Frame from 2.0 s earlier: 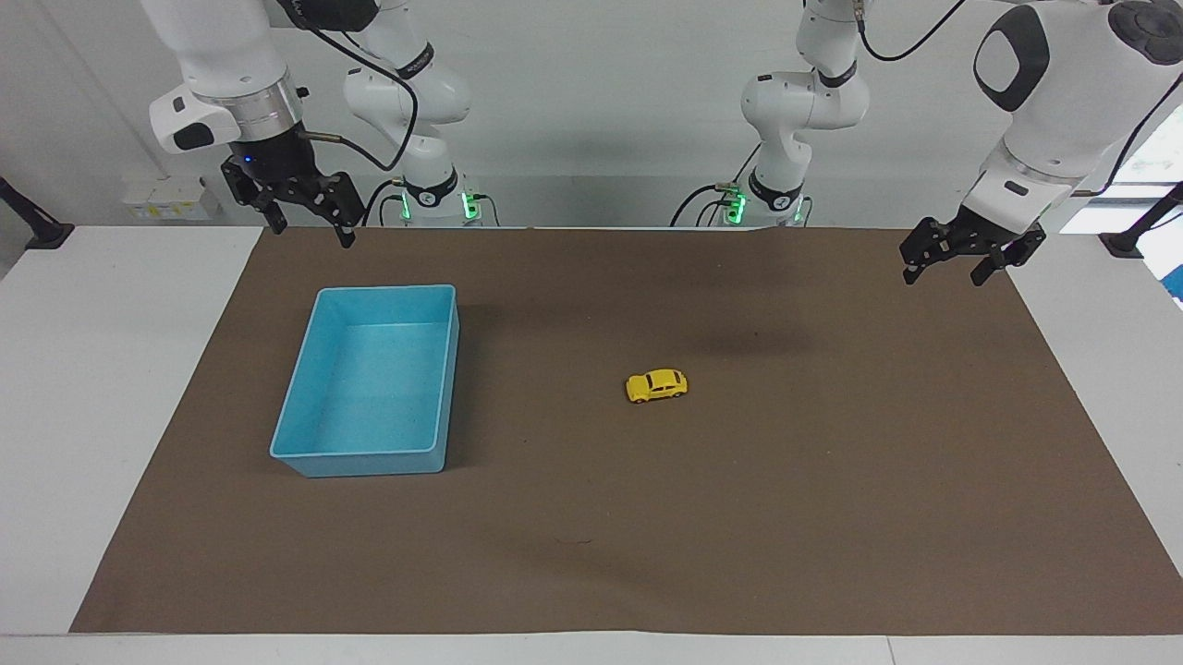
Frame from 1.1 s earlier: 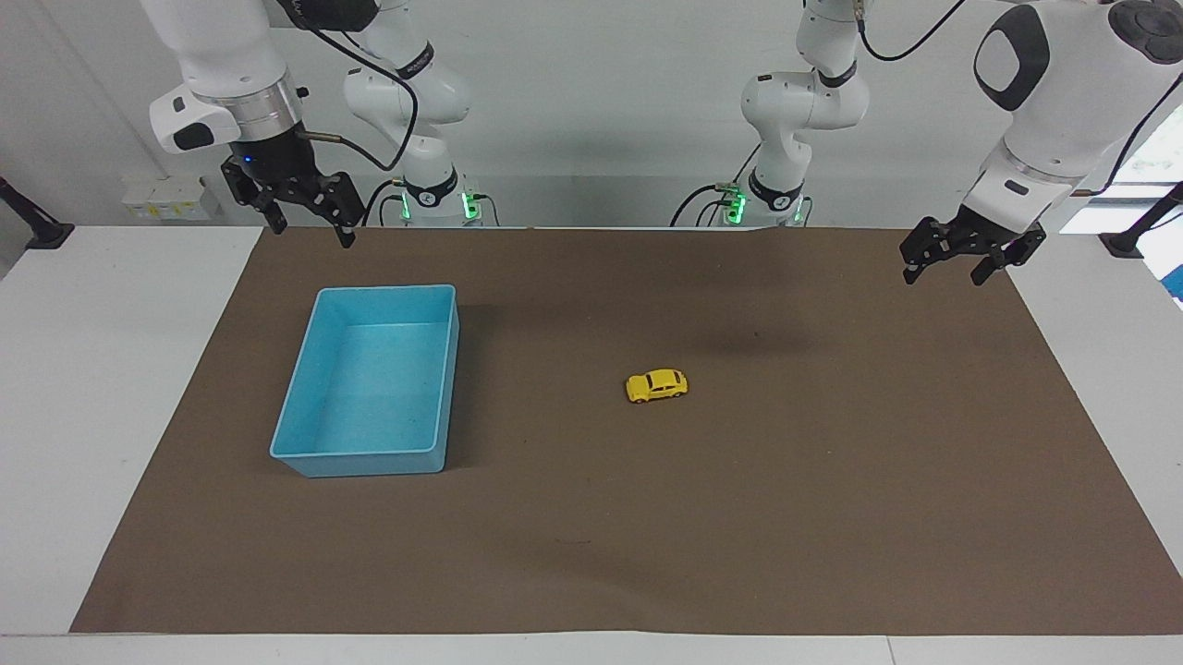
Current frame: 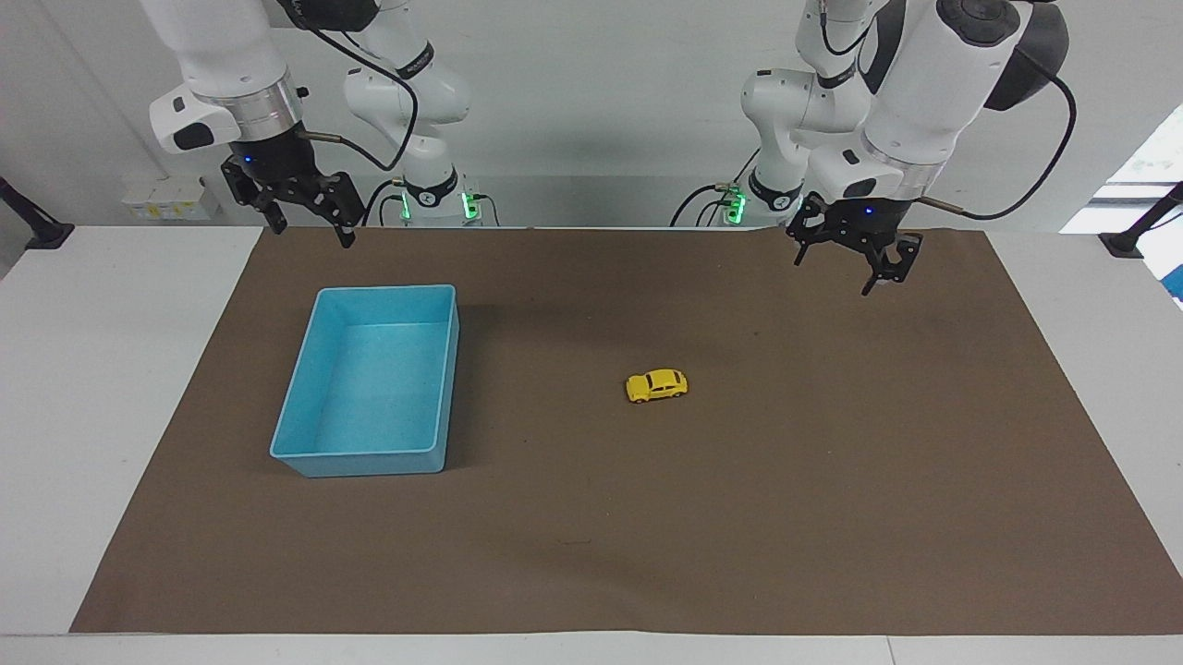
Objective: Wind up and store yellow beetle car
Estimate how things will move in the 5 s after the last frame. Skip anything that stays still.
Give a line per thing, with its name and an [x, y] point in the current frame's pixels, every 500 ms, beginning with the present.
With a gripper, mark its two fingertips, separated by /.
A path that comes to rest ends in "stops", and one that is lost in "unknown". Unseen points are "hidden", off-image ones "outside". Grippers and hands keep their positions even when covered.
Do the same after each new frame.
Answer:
yellow beetle toy car: [656, 386] [656, 386] [656, 386] [656, 386] [656, 386] [656, 386] [656, 385] [665, 384] [686, 386] [711, 391] [733, 396]
robot's left gripper: [799, 262]/[858, 294] [783, 292]/[821, 338] [731, 329]/[756, 376] [685, 340]/[702, 384] [660, 343]/[678, 382] [642, 356]/[659, 393] [650, 371]/[659, 391] [653, 372]/[661, 390] [673, 374]/[681, 392] [705, 380]/[712, 399] [739, 387]/[747, 406]

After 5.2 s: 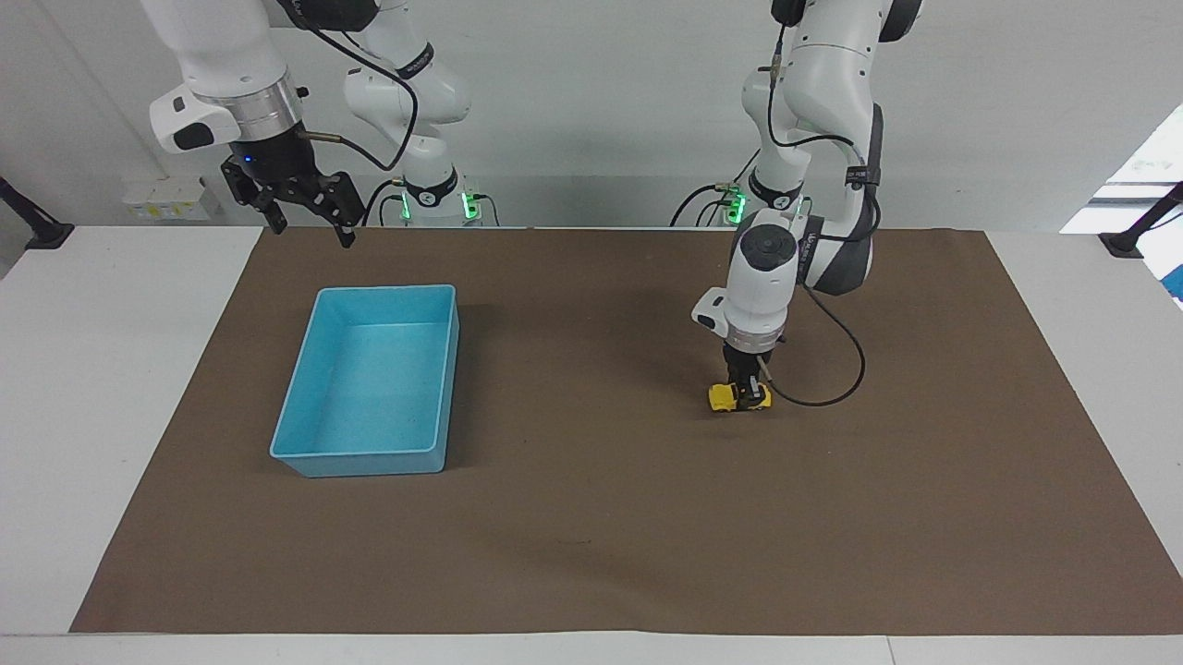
yellow beetle toy car: [739, 397] [735, 399] [556, 406] [493, 412] [485, 413] stops
robot's left gripper: [743, 387]/[750, 407] [753, 374]/[773, 415] [768, 370]/[817, 401] [859, 358]/[926, 368] [892, 299]/[956, 300] [904, 249]/[969, 249] stops
robot's right gripper: [283, 229]/[347, 242] [283, 229]/[347, 242] [283, 229]/[347, 242] [283, 229]/[347, 242] [283, 229]/[347, 242] [283, 229]/[347, 242] [292, 231]/[359, 239] [342, 242]/[405, 213] [371, 257]/[407, 213] [444, 317]/[462, 270] [459, 366]/[472, 320]

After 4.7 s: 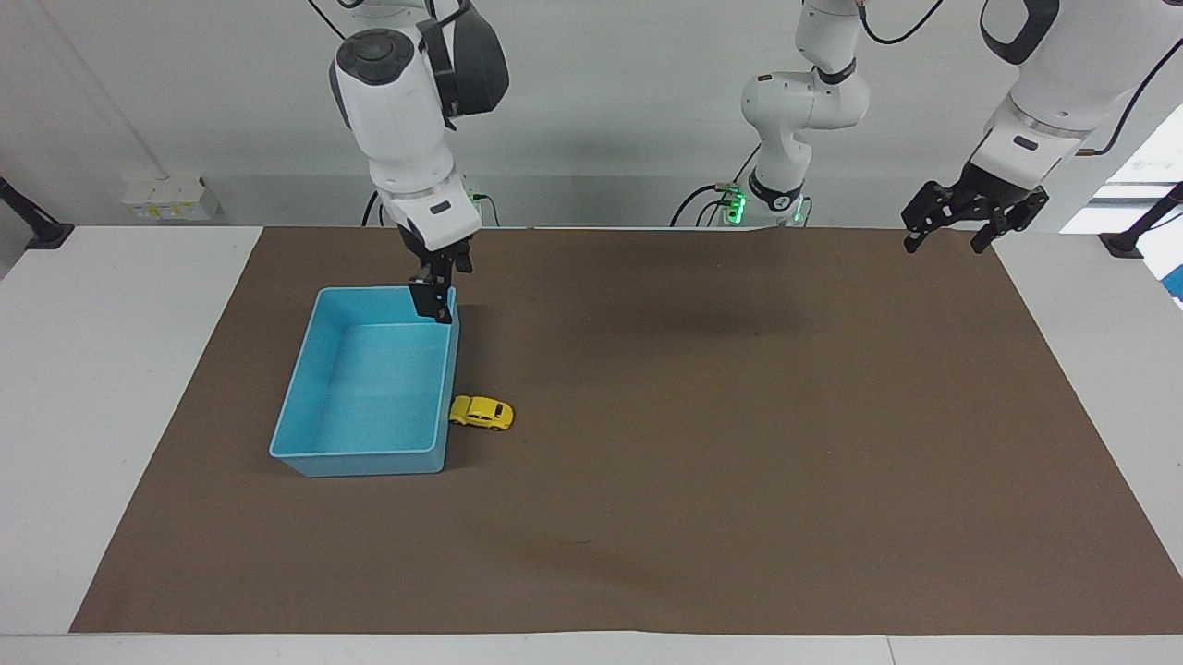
yellow beetle toy car: [481, 412] [481, 412] [481, 412] [481, 412] [482, 412] [482, 412] [490, 407] [494, 401] [488, 379] [468, 355] [427, 348]
robot's right gripper: [454, 339]/[470, 292] [462, 379]/[473, 334] [471, 412]/[481, 369] [486, 425]/[493, 383] [483, 427]/[490, 387] [487, 420]/[490, 400] [499, 414]/[502, 394] [498, 411]/[502, 390] [499, 392]/[503, 370] [462, 360]/[466, 338] [416, 352]/[420, 330]

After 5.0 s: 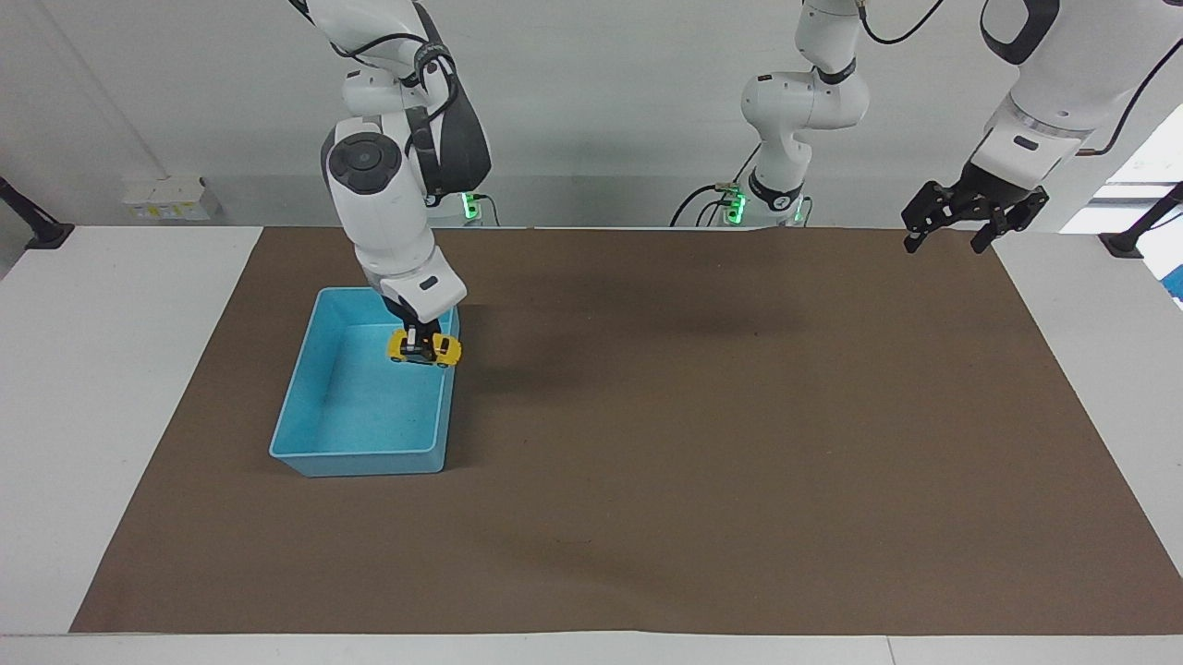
yellow beetle toy car: [423, 347] [385, 340] [386, 351] [380, 361] [383, 367] stops
robot's right gripper: [412, 352]/[416, 330] [389, 351]/[392, 330] [391, 359]/[394, 340] [385, 368]/[388, 349] [388, 374]/[391, 355] [389, 382]/[393, 353] [384, 383]/[391, 342] [372, 368]/[387, 323] [343, 338]/[380, 294] [322, 299]/[381, 270] [312, 285]/[379, 273]

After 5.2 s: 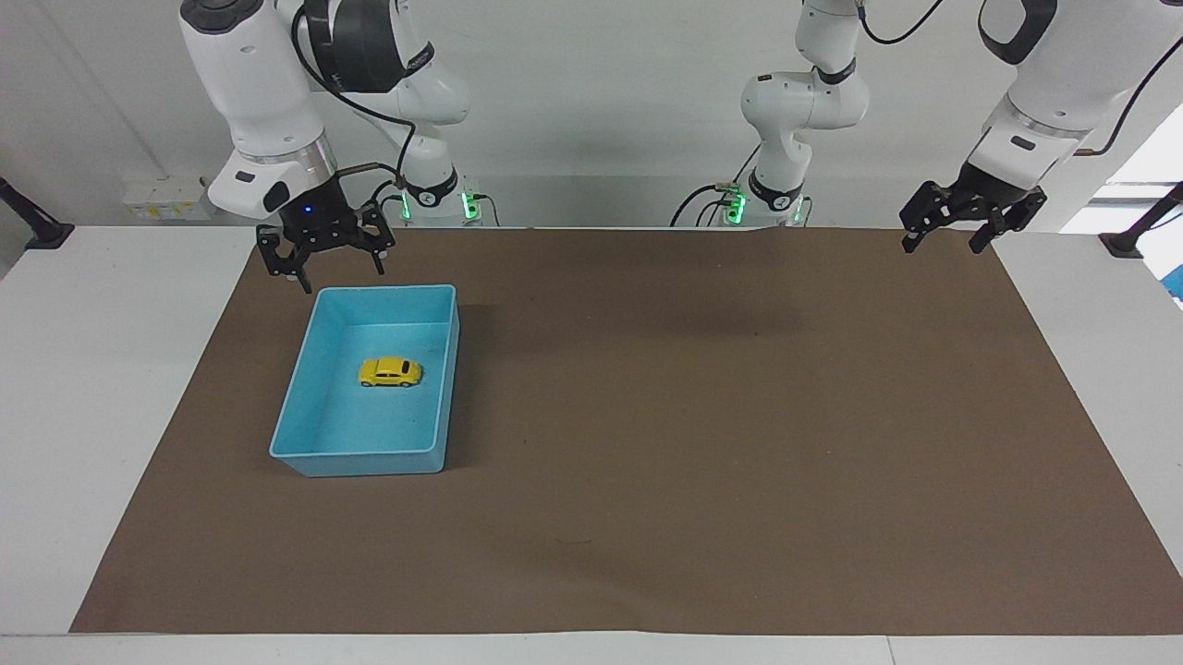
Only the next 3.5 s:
robot's right gripper: [309, 282]/[376, 276] [303, 275]/[371, 271] [356, 267]/[423, 261] [354, 262]/[421, 257] [339, 255]/[406, 251] [299, 232]/[366, 231] [311, 251]/[378, 245] [306, 246]/[374, 241]

